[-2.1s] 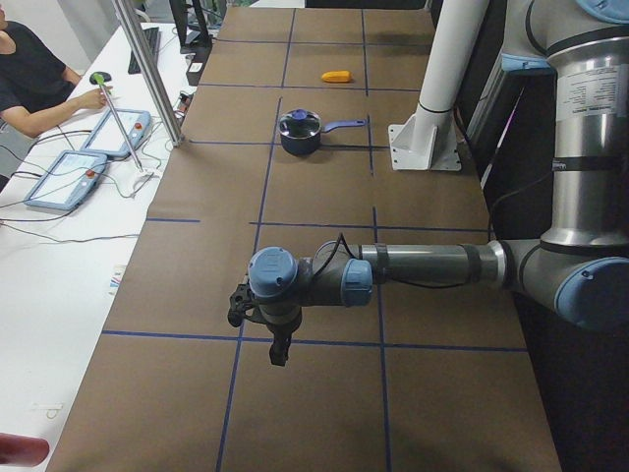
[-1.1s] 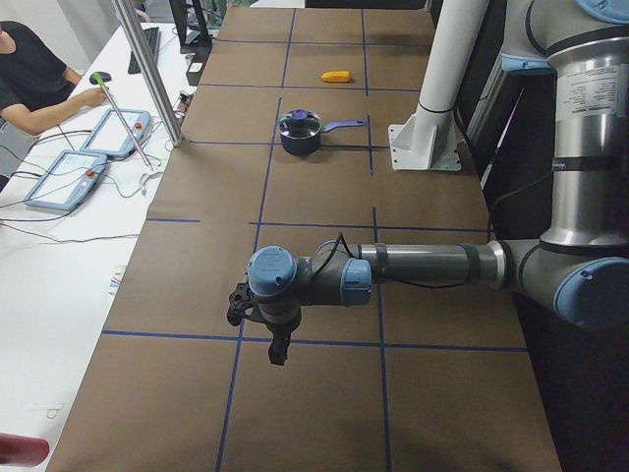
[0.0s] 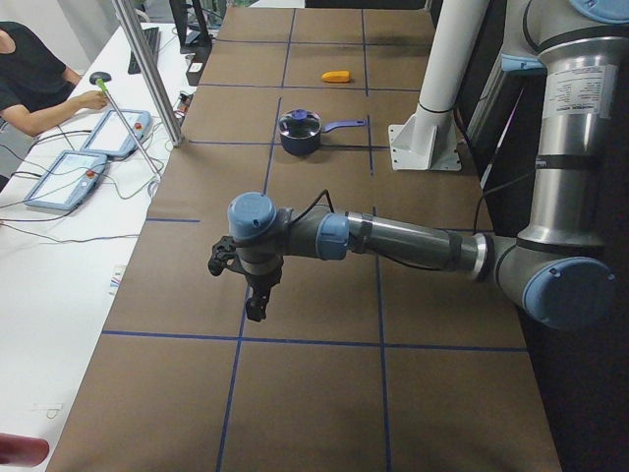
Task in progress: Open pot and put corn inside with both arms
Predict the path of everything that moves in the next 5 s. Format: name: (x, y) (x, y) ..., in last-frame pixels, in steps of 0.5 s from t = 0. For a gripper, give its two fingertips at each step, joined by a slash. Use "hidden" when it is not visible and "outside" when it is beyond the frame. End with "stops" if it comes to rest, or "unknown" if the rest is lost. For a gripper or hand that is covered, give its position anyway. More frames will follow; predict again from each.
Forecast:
robot's left gripper: (263, 306)/(277, 275) (264, 246)/(279, 219) (271, 193)/(284, 172) (294, 150)/(301, 132) (301, 121)/(306, 105) (299, 112)/(303, 96) (298, 116)/(302, 100) (297, 119)/(302, 104) (297, 123)/(302, 108) stops

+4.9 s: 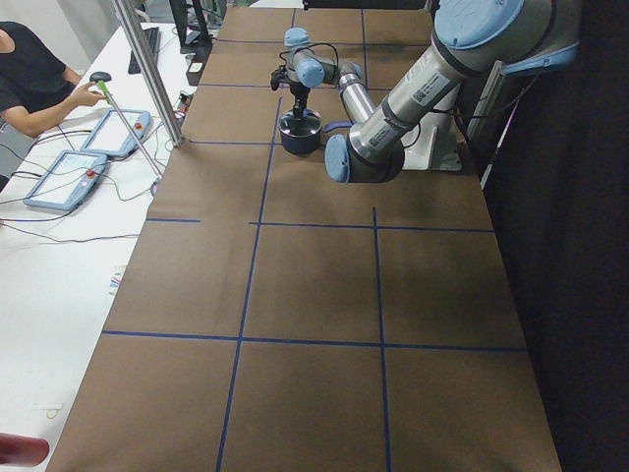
glass lid with blue knob: (300, 121) (297, 123) (295, 125) (295, 136) (297, 156) (299, 176) (300, 184) (301, 187) stops
reacher stick with green handle: (131, 136) (130, 136) (129, 136) (127, 137) (125, 137) (122, 138) (119, 139) stops
robot's left gripper: (301, 123)/(304, 112) (301, 115)/(304, 104) (296, 126)/(299, 115) (297, 151)/(302, 139) (300, 172)/(305, 160) (301, 184)/(305, 172) (301, 188)/(305, 175) (301, 189)/(305, 176) (302, 191)/(305, 178) (302, 192)/(306, 179) (304, 190)/(308, 174)
robot's right gripper: (306, 10)/(305, 4) (306, 9)/(304, 3) (305, 10)/(304, 4) (304, 11)/(303, 5) (304, 14)/(304, 8) (305, 22)/(306, 15) (304, 30)/(305, 23) (304, 38)/(306, 31) (306, 43)/(308, 35) (308, 45)/(309, 37) (312, 52)/(312, 43)

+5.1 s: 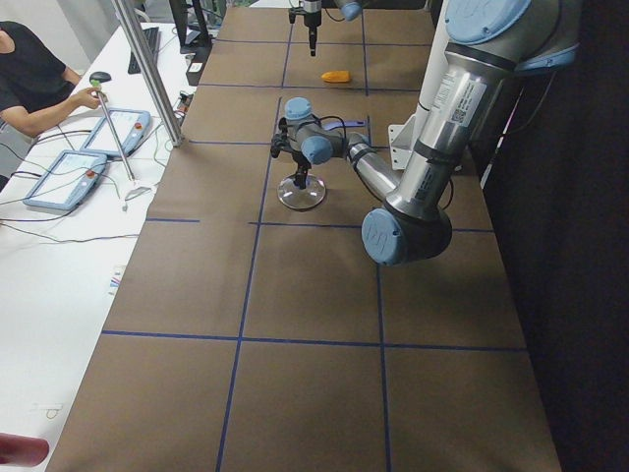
yellow corn cob: (336, 77) (336, 77) (336, 77) (336, 77) (336, 77) (329, 74) (320, 75) (312, 94) (307, 109) (303, 122) (300, 133)
robot's left gripper: (304, 188)/(309, 171) (302, 178)/(307, 158) (302, 173)/(306, 153) (302, 172)/(306, 152) (300, 171)/(304, 151) (292, 173)/(296, 151) (281, 196)/(289, 174) (267, 234)/(280, 211) (260, 267)/(276, 243) (257, 287)/(275, 262) (258, 302)/(275, 274)
robot's right gripper: (313, 54)/(314, 45) (321, 68)/(322, 57) (335, 77)/(335, 67) (338, 80)/(337, 70) (338, 79)/(338, 75) (334, 77)/(334, 73) (319, 77)/(320, 73) (314, 94)/(315, 89) (304, 116)/(305, 111) (299, 124)/(300, 118) (299, 123)/(301, 113)

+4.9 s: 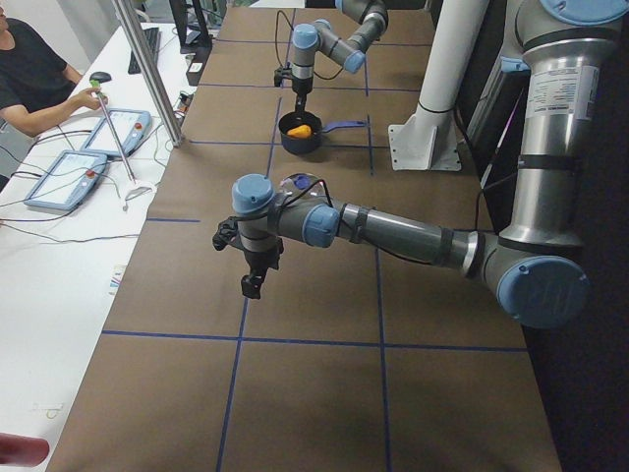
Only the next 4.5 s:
robot's left gripper: (257, 295)/(274, 268) (262, 322)/(277, 291) (269, 345)/(279, 310) (281, 352)/(288, 316) stops
robot's right gripper: (299, 124)/(301, 115) (296, 113)/(299, 101) (281, 73)/(283, 62) (288, 37)/(287, 27) (306, 16)/(305, 8) (313, 12)/(313, 4) (317, 8)/(317, 2) (320, 9)/(320, 2) (318, 5)/outside (317, 4)/outside

